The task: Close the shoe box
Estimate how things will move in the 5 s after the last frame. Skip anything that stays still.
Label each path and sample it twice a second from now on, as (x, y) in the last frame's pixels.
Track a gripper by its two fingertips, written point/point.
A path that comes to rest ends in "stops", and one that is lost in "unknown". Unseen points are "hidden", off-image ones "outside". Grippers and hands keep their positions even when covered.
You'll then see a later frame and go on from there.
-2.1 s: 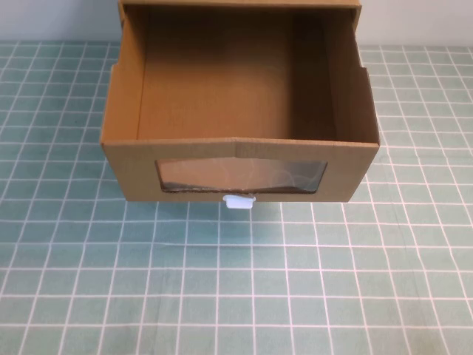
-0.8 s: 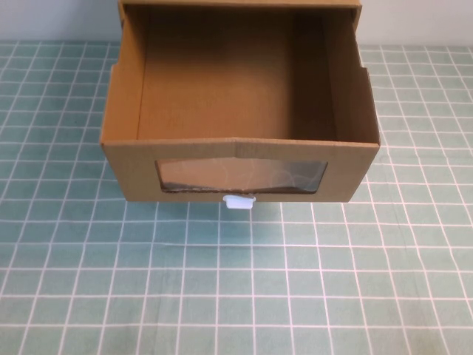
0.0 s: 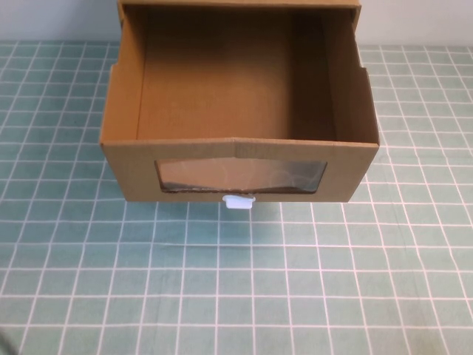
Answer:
brown cardboard shoe box drawer: (239, 102) (239, 102) (240, 102) (240, 103) (240, 103) (241, 104) (241, 104) (241, 104) (242, 105) (242, 105) (241, 91)
right gripper: outside outside outside outside outside outside (408, 246)/(406, 229) (273, 198)/(268, 176) (240, 140)/(237, 122) (241, 170)/(236, 155) (233, 140)/(229, 124)

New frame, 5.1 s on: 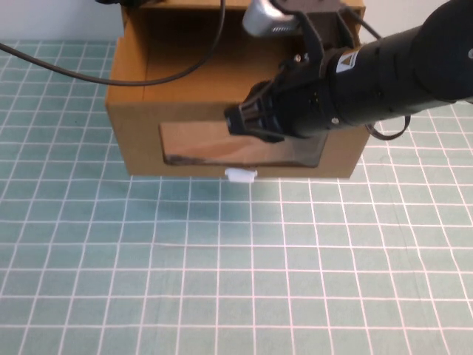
brown cardboard shoe box drawer: (241, 87) (242, 68) (243, 61) (243, 53) (242, 49) (240, 43) stops
left gripper: (158, 1)/(162, 0) (172, 9)/(174, 1) (173, 9)/(174, 1) (173, 8)/(174, 1) (171, 7)/(173, 1) outside outside outside outside outside outside
right gripper: (231, 130)/(227, 113) (239, 75)/(237, 54) (236, 52)/(238, 30) (238, 44)/(238, 24) (235, 38)/(236, 17) (272, 24)/(272, 9) outside outside outside (459, 308)/(467, 294) outside

